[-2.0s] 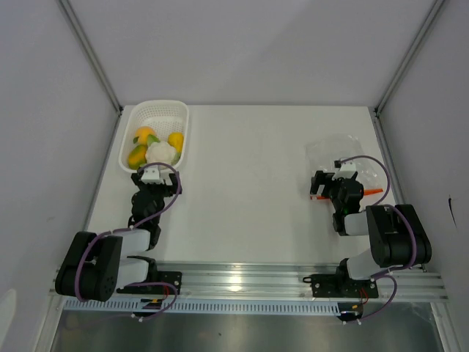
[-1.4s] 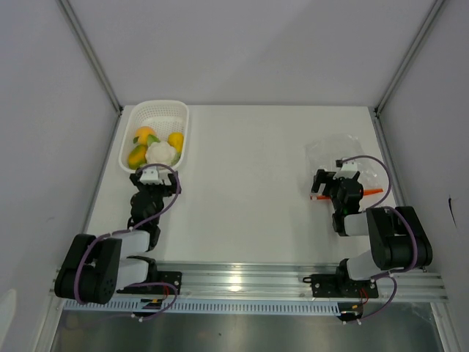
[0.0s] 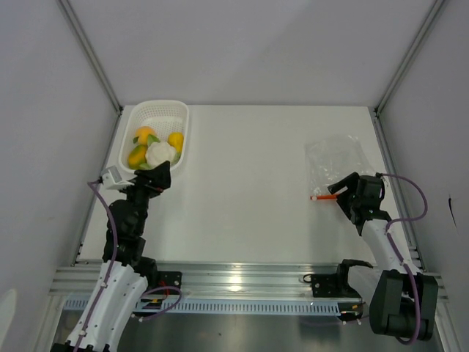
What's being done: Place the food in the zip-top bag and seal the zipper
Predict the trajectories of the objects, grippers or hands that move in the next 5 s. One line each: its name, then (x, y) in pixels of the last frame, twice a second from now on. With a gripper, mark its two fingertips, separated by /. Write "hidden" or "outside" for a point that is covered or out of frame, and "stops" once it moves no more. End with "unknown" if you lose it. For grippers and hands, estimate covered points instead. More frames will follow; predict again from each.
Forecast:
clear zip-top bag with orange zipper: (340, 166) (340, 166) (340, 166) (337, 162) (328, 160) (303, 165) (282, 181) (282, 184) (284, 183) (284, 178) (286, 176)
robot's left gripper: (150, 169)/(167, 161) (163, 155)/(180, 148) (199, 171)/(215, 171) (218, 169)/(235, 175) (239, 171)/(256, 183) (257, 170)/(273, 186) (269, 178)/(284, 194) (270, 184)/(287, 201) (281, 190)/(281, 190) (279, 179)/(279, 179) (282, 176)/(282, 176)
robot's right gripper: (330, 187)/(341, 203) (342, 184)/(352, 201) (342, 179)/(351, 195) (344, 181)/(348, 187) (343, 183)/(343, 183) (315, 169)/(315, 169) (294, 185)/(294, 185) (290, 184)/(290, 184) (288, 186)/(290, 187) (294, 182)/(315, 191) (302, 178)/(320, 188)

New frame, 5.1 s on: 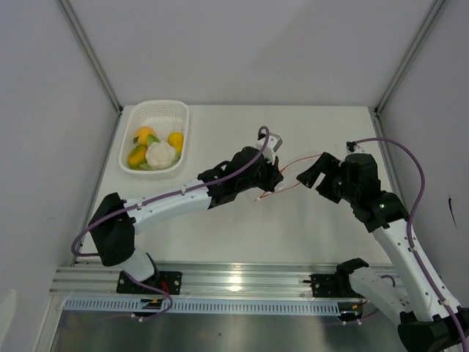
clear zip-top bag with orange zipper: (287, 175) (289, 175) (299, 169) (300, 166) (299, 167) (296, 168) (292, 169) (291, 170) (292, 169) (293, 168) (295, 167)
robot's left gripper: (282, 177)/(282, 177) (286, 178)/(286, 178) (289, 172)/(289, 172) (286, 176)/(290, 177) (274, 168)/(287, 171) (243, 155)/(265, 161) (256, 165)/(276, 169) (273, 164)/(273, 164) (274, 164)/(274, 164) (264, 178)/(264, 178) (251, 173)/(270, 176)
robot's right gripper: (298, 177)/(316, 187) (295, 177)/(305, 184) (310, 173)/(310, 173) (306, 163)/(306, 163) (294, 159)/(294, 159) (286, 159)/(286, 159) (279, 161)/(279, 161) (280, 169)/(290, 169) (284, 172)/(284, 172) (295, 159)/(295, 159) (291, 161)/(291, 161)

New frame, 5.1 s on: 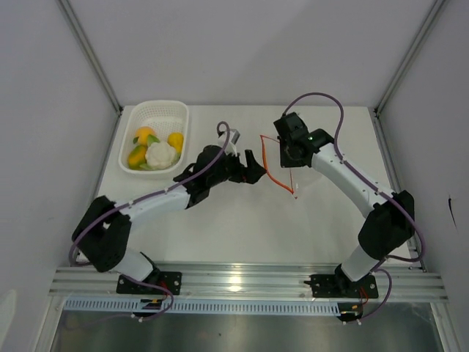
white cauliflower with green leaves: (160, 154) hidden hidden (161, 155) (162, 155) (162, 154) (162, 150) (163, 136) (235, 151) (263, 168) (265, 165)
robot's left gripper: (245, 166)/(265, 169) (192, 142)/(211, 136) (146, 155)/(164, 139) (148, 162)/(166, 146) (148, 157)/(165, 143) (158, 152)/(161, 149) (158, 155)/(161, 152) (157, 136)/(161, 133) (230, 151)/(234, 150) (255, 168)/(259, 168) (257, 164)/(262, 164)
robot's right gripper: (289, 163)/(289, 163) (285, 165)/(285, 165) (284, 164)/(284, 164) (284, 165)/(284, 165) (284, 164)/(284, 164) (284, 164)/(284, 164) (284, 165)/(284, 165) (286, 164)/(286, 164) (281, 168)/(281, 168) (277, 168)/(277, 168) (277, 167)/(277, 167)

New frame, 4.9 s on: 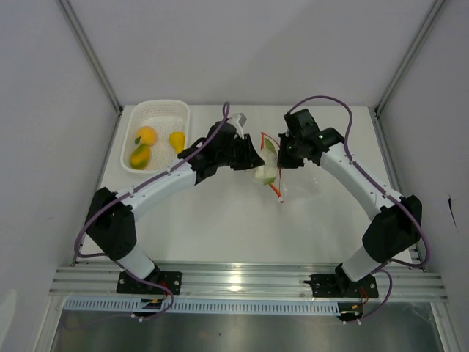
clear zip-top bag with orange zipper: (293, 173) (295, 175) (293, 183) (295, 186) (295, 188) (295, 189) (295, 192) (296, 195) stops
white cauliflower with green leaves: (266, 165) (260, 168) (262, 177) (261, 183) (260, 183) (261, 186) (264, 190) (267, 193) stops
robot's left gripper: (258, 163)/(263, 163) (260, 165)/(266, 165) (261, 173)/(267, 173) (260, 177)/(266, 175) (259, 176)/(265, 175) (255, 181)/(272, 178) (249, 181)/(271, 179) (241, 182)/(261, 182) (241, 180)/(250, 181) (245, 182)/(251, 183) (242, 199)/(245, 199)
robot's right gripper: (277, 167)/(277, 167) (268, 167)/(268, 167) (271, 174)/(271, 174) (272, 176)/(272, 176) (268, 178)/(268, 178) (274, 183)/(274, 183) stops

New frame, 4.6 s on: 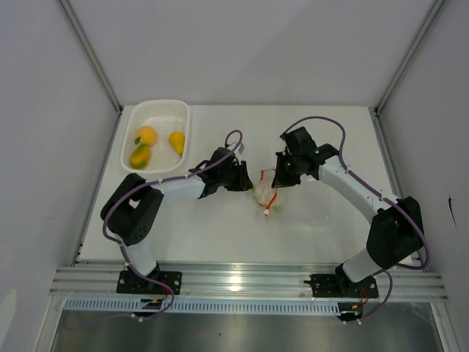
white cauliflower with green leaves: (268, 194) (266, 195) (273, 197) (272, 198) (268, 197) (266, 196) (265, 196) (275, 193) (282, 193) stops
robot's left gripper: (247, 186)/(252, 186) (244, 198)/(247, 198) (258, 194)/(258, 194) (268, 180)/(268, 180) (266, 192)/(268, 192) (253, 178)/(270, 180) (236, 184)/(236, 184) (252, 206)/(252, 206) (273, 194)/(273, 194) (270, 202)/(271, 202) (257, 196)/(265, 196)

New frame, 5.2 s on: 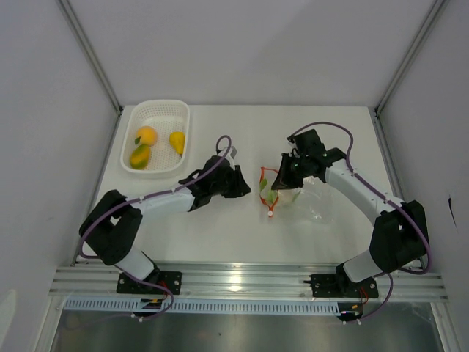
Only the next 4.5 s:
clear zip-top bag with orange zipper: (298, 197) (298, 197) (298, 198) (299, 199) (298, 198) (287, 185) (274, 168) (273, 174) (272, 177) (275, 183)
white cauliflower with green leaves: (281, 194) (280, 195) (280, 196) (280, 196) (279, 195) (269, 185) (270, 175) (271, 182) (269, 185) (276, 196)
robot's left gripper: (245, 190)/(250, 189) (249, 176)/(259, 176) (257, 179)/(265, 179) (263, 177)/(270, 177) (267, 182)/(268, 182) (260, 166)/(260, 166) (260, 155)/(260, 155) (257, 160)/(257, 160) (250, 155)/(250, 155) (259, 166)/(259, 166)
robot's right gripper: (272, 188)/(272, 188) (272, 189)/(272, 189) (272, 188)/(272, 188) (272, 188)/(272, 188) (273, 186)/(273, 186) (277, 173)/(277, 173) (288, 161)/(288, 161) (289, 165)/(289, 165) (295, 175)/(295, 175) (290, 178)/(290, 178)

